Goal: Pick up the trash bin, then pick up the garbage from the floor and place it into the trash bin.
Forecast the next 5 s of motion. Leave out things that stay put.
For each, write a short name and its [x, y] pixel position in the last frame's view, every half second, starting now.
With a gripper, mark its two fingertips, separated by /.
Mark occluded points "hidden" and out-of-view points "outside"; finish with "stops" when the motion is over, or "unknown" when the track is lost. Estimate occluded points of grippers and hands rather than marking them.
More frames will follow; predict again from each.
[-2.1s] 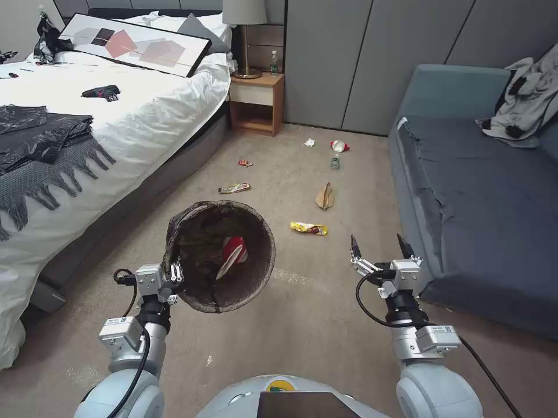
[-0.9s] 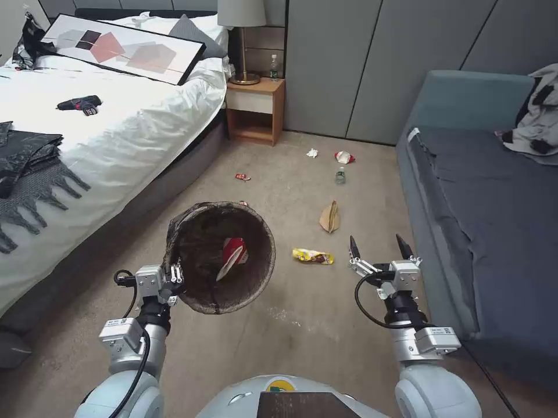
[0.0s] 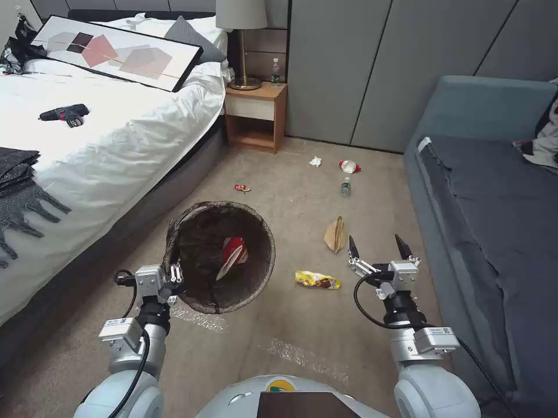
yellow snack wrapper: [318, 280] [320, 297] [322, 304] stops
brown paper bag: [336, 235] [338, 246] [340, 252] stops
robot's right gripper: [394, 238]/[351, 239] [394, 238]/[351, 239] [376, 247]/[339, 258] [351, 265]/[324, 282] [340, 265]/[319, 285] [335, 280]/[316, 299] [333, 287]/[313, 302] [330, 294]/[310, 307] [332, 295]/[312, 308] [334, 298]/[314, 309] [335, 300]/[314, 311]

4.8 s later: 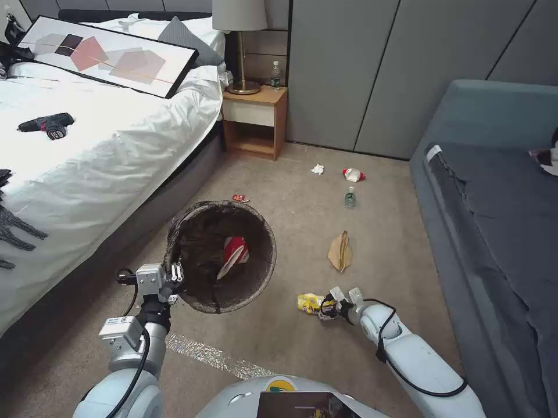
yellow snack wrapper: [321, 305] [320, 307] [322, 307] [323, 307] [322, 287] [314, 253] [291, 229] [252, 231] [214, 233] [228, 258] [224, 259]
robot's right gripper: [335, 299]/[315, 311] [333, 301]/[314, 312] [329, 304]/[317, 311] [324, 307]/[321, 308] [321, 292]/[321, 292] [319, 256]/[319, 256] [296, 223]/[296, 223] [241, 232]/[241, 232] [230, 241]/[230, 241] [233, 233]/[221, 249] [243, 219]/[215, 254]

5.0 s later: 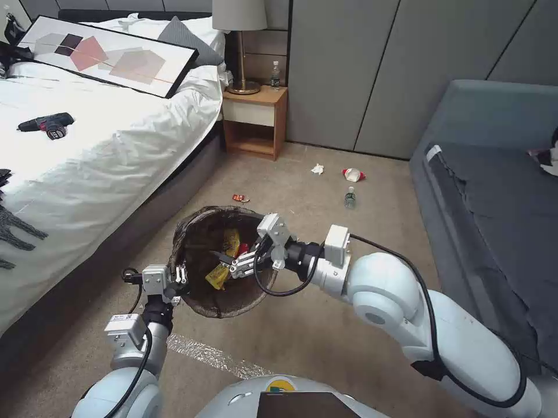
trash bin with black liner: [224, 261] [224, 259] [226, 258] [228, 256] [230, 254] stops
brown paper bag: [340, 252] [340, 252] [340, 252] [340, 252] [339, 251] [333, 250] [322, 246] [315, 246] [315, 246] [316, 255] [317, 265]
robot's right gripper: [243, 219]/[215, 254] [274, 197]/[244, 228] [338, 202]/[302, 220] [391, 222]/[347, 230] [418, 235]/[369, 234] [421, 235]/[373, 234] [418, 235]/[370, 234] [416, 236]/[369, 234] [415, 237]/[369, 235] stops

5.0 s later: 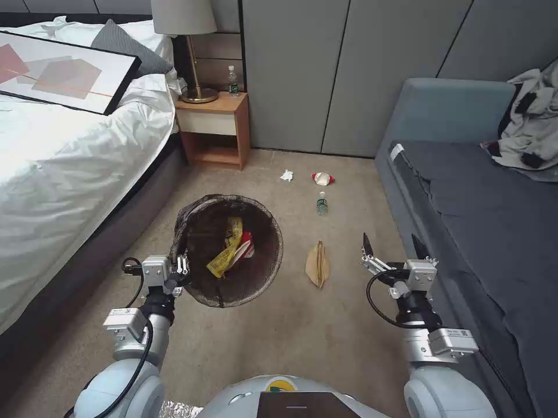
brown paper bag: [317, 265] [319, 276] [321, 287] [323, 296] stops
robot's right gripper: [411, 237]/[366, 236] [410, 238]/[365, 236] [409, 238]/[364, 236] [382, 255]/[344, 258] [349, 274]/[318, 276] [339, 281]/[312, 280] [344, 281]/[318, 278] [343, 284]/[318, 282] [337, 287]/[312, 285] [333, 290]/[313, 288] [326, 290]/[319, 289]

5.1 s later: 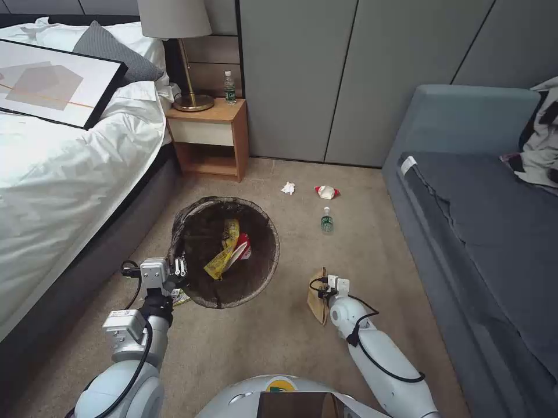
trash bin with black liner: [225, 253] [226, 252] [227, 253] [227, 256] [228, 262] [229, 263] [229, 263] [229, 263] [229, 261] [230, 259] [231, 257]
yellow snack wrapper: [223, 249] [224, 248] [225, 251] [225, 253] [227, 260] [228, 262] [228, 262] [228, 261] [228, 260] [229, 258] [231, 255]
brown paper bag: [320, 296] [327, 293] [330, 249] [319, 209] [266, 212] [232, 229] [232, 254] [232, 274] [233, 272] [234, 269] [236, 266]
robot's left gripper: [183, 239]/[184, 239] [183, 239]/[185, 239] [184, 240]/[186, 240] [186, 243]/[187, 243] [188, 247]/[189, 247] [190, 248]/[192, 248] [191, 248]/[192, 248] [189, 249]/[190, 249] [189, 249]/[190, 249] [189, 246]/[190, 246] [191, 242]/[192, 242]
robot's right gripper: [325, 290]/[321, 289] [328, 284]/[328, 284] [332, 239]/[332, 239] [321, 201]/[321, 201] [271, 208]/[271, 208] [233, 224]/[233, 224] [231, 229]/[224, 236] [237, 223]/[213, 246] [262, 198]/[229, 225] [319, 196]/[284, 214] [374, 226]/[332, 235]

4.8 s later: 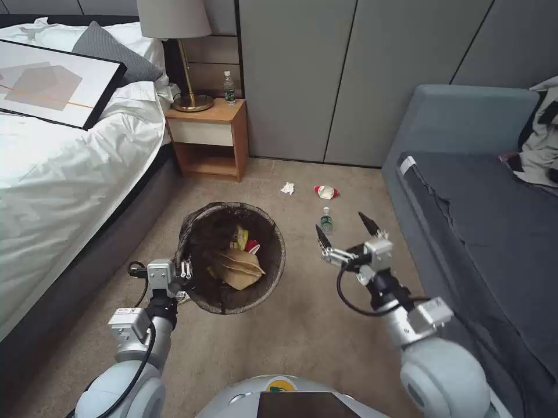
robot's right gripper: [360, 218]/[320, 230] [394, 234]/[349, 237] [410, 239]/[362, 237] [409, 243]/[363, 241] [406, 244]/[361, 242] [404, 245]/[359, 243] [403, 245]/[359, 243] [402, 245]/[357, 243] [401, 246]/[357, 244] [385, 269]/[347, 269] [369, 293]/[337, 291]

